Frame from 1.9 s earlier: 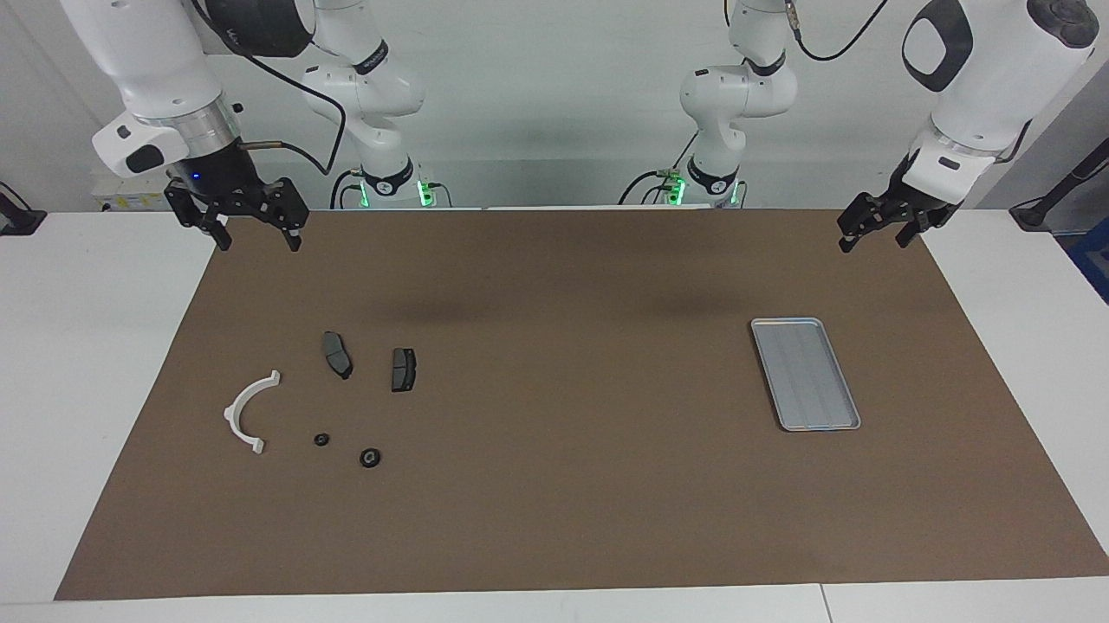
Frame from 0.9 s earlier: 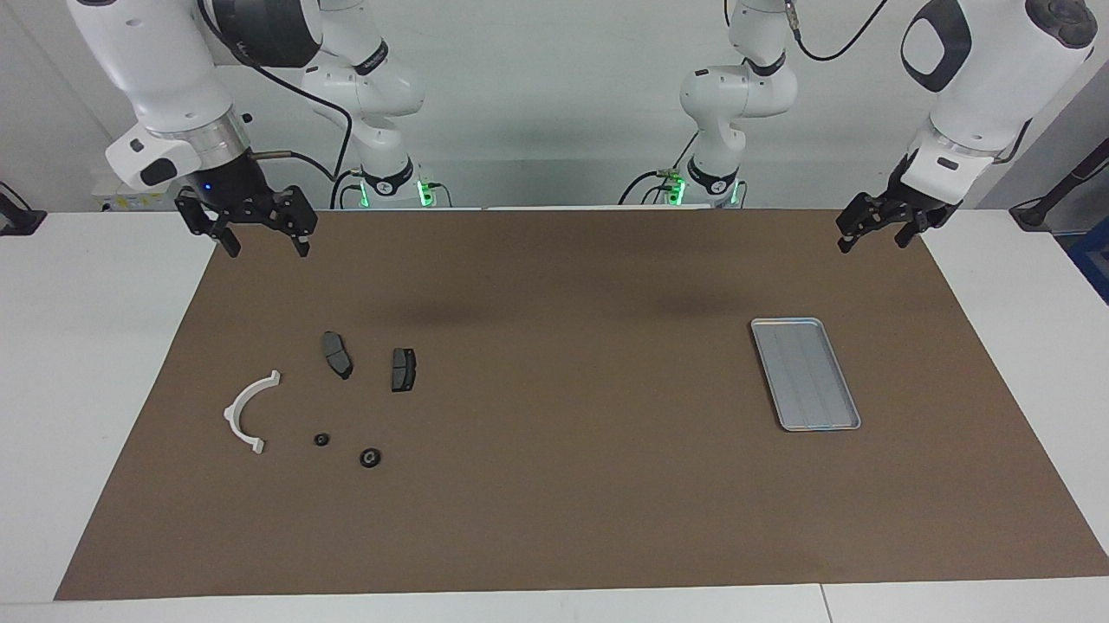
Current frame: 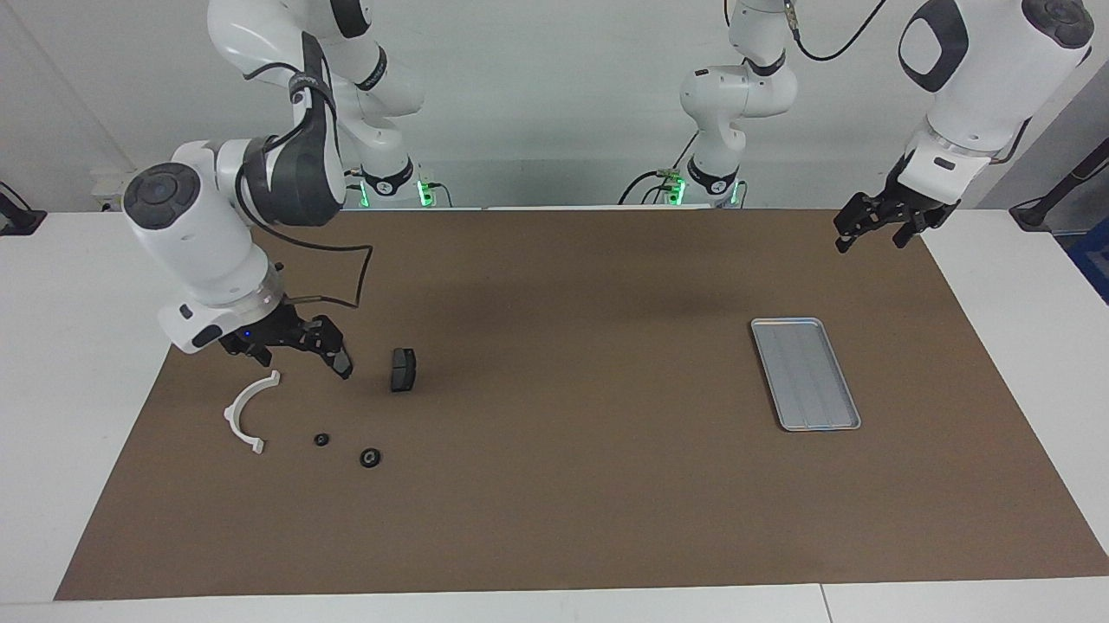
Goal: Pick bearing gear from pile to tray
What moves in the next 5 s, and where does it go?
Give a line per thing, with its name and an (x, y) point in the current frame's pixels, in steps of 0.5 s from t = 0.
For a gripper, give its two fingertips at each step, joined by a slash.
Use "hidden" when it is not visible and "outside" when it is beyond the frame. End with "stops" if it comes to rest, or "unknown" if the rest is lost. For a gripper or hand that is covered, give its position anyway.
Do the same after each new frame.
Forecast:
large black bearing gear: (371, 457) (371, 457) (371, 457) (371, 457) (371, 457) (371, 457) (370, 457) (369, 457) (369, 434) (371, 411) (439, 377)
robot's right gripper: (271, 361)/(330, 361) (310, 414)/(366, 411) (319, 444)/(374, 440) (339, 457)/(392, 454) (341, 458)/(393, 455) (343, 460)/(386, 458) (349, 461)/(382, 460) (356, 462)/(378, 461) (358, 460)/(377, 459) (356, 415)/(377, 414) (432, 381)/(453, 381)

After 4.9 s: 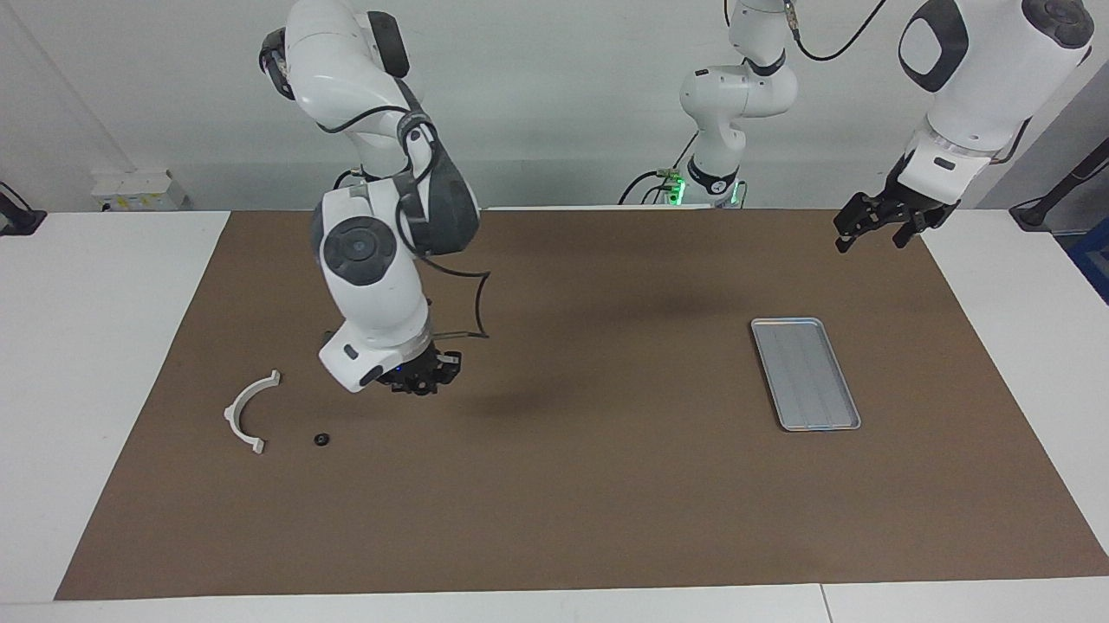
large black bearing gear: (421, 384) (509, 350) (582, 313) (611, 315) (615, 331) (610, 352) stops
robot's left gripper: (845, 247)/(898, 242) (845, 247)/(898, 242) (845, 247)/(898, 242) (845, 247)/(898, 242) (845, 247)/(898, 242) (845, 247)/(898, 242) (845, 247)/(898, 242) (845, 247)/(898, 242) (828, 249)/(881, 243) (720, 278)/(767, 263) (620, 342)/(659, 323)
robot's right gripper: (410, 389)/(431, 389) (498, 352)/(518, 355) (574, 313)/(593, 319) (611, 308)/(628, 316) (606, 333)/(623, 340) (602, 353)/(617, 360) (601, 359)/(616, 366) (589, 355)/(623, 371) (525, 354)/(578, 370) (409, 390)/(469, 393) (300, 416)/(362, 410)

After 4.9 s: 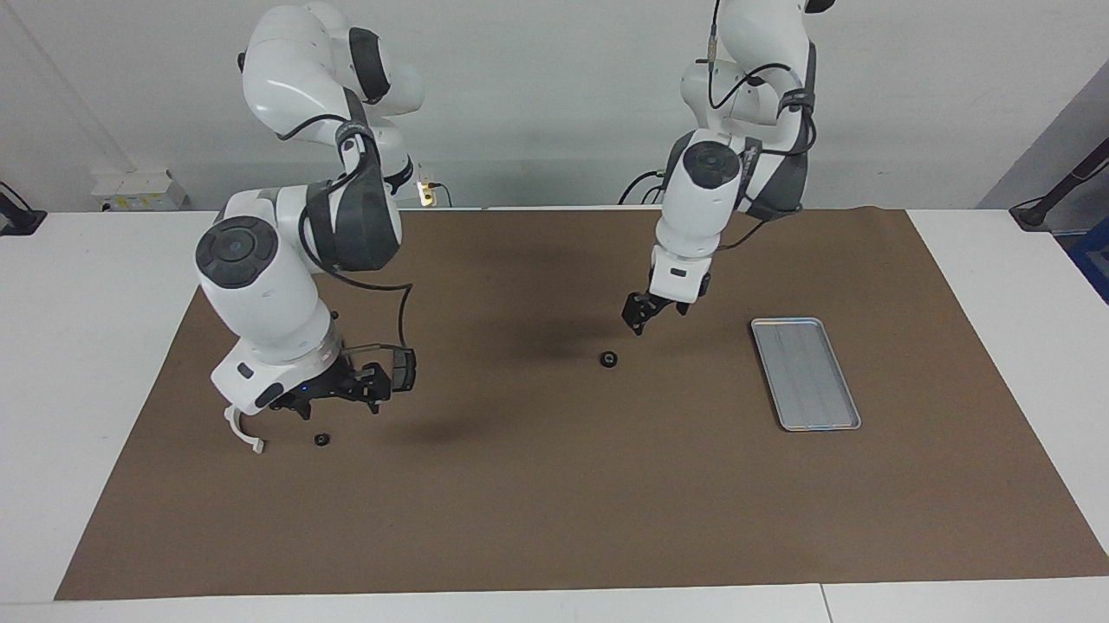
large black bearing gear: (608, 358) (608, 358) (608, 358) (608, 358) (607, 359) (657, 355) (752, 345) (783, 347) (793, 348) stops
robot's left gripper: (644, 330)/(684, 311) (591, 369)/(627, 348) (591, 374)/(626, 353) (594, 373)/(623, 355) (603, 369)/(615, 361) (643, 365)/(657, 357) (753, 353)/(770, 349) (786, 356)/(802, 354) (790, 354)/(806, 352) (789, 355)/(804, 353) (786, 356)/(821, 352)
robot's right gripper: (314, 413)/(378, 408) (286, 435)/(345, 427) (295, 452)/(350, 444) (291, 454)/(345, 445) (291, 448)/(345, 440) (288, 443)/(341, 439) (294, 440)/(341, 437) (299, 440)/(337, 438) (307, 438)/(328, 436) (311, 437)/(324, 436) (319, 424)/(332, 423)

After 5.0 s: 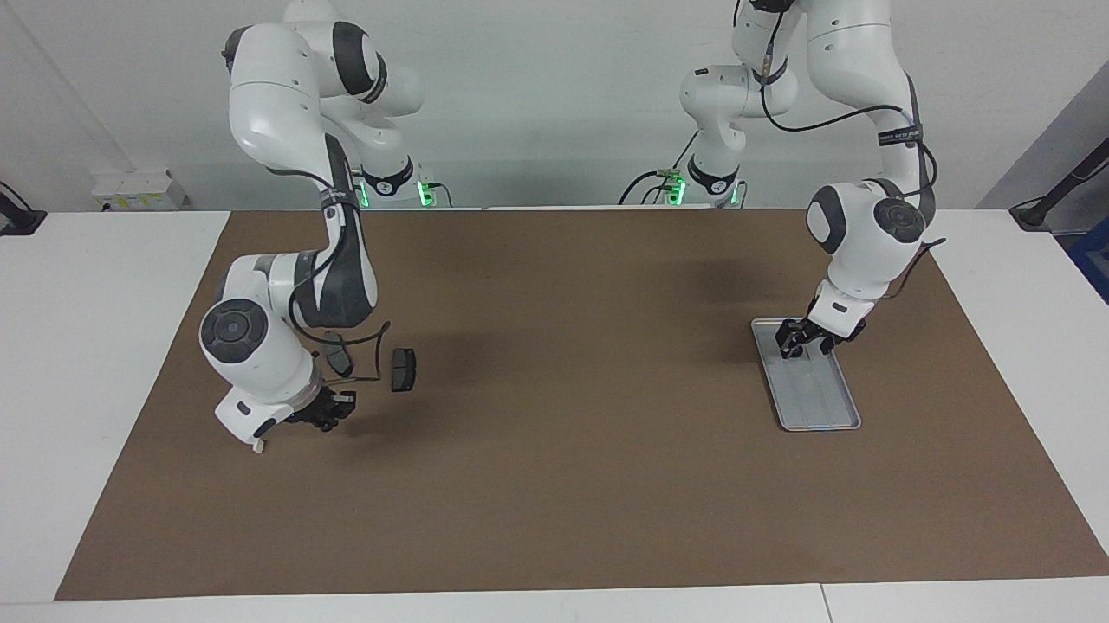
small black bearing gear: (327, 426) (392, 391) (498, 348) (586, 331) (612, 339) (616, 353) stops
robot's left gripper: (787, 356)/(823, 352) (779, 352)/(818, 342) (751, 346)/(792, 332) (749, 346)/(790, 330) (760, 353)/(801, 337) (775, 360)/(815, 344) (770, 360)/(810, 344) (745, 357)/(786, 341) (630, 357)/(663, 342) (613, 365)/(637, 353) (605, 367)/(625, 356)
robot's right gripper: (320, 422)/(334, 421) (381, 389)/(395, 390) (491, 343)/(504, 347) (581, 326)/(593, 332) (613, 333)/(623, 338) (614, 350)/(624, 356) (611, 354)/(623, 360) (567, 354)/(610, 375) (475, 339)/(531, 352) (356, 323)/(421, 322) (282, 300)/(349, 295)

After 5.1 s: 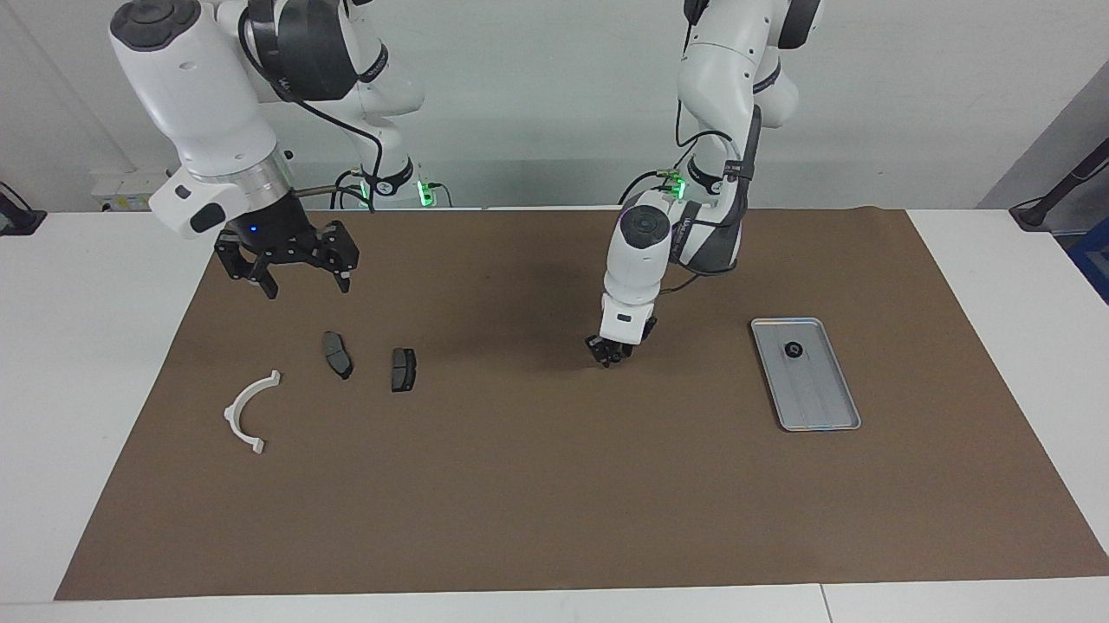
small black bearing gear: (617, 356) (615, 356) (685, 358) (782, 360) (807, 374) (809, 385) stops
robot's left gripper: (605, 366)/(625, 356) (606, 364)/(621, 356) (634, 365)/(643, 359) (784, 361)/(794, 358) (806, 383)/(816, 380) (808, 390)/(819, 387) (799, 392)/(821, 385) (826, 328)/(869, 314) (838, 262)/(884, 250) (845, 262)/(890, 250) (851, 260)/(899, 249)
robot's right gripper: (276, 293)/(343, 288) (246, 263)/(312, 261) (231, 253)/(298, 251) stops

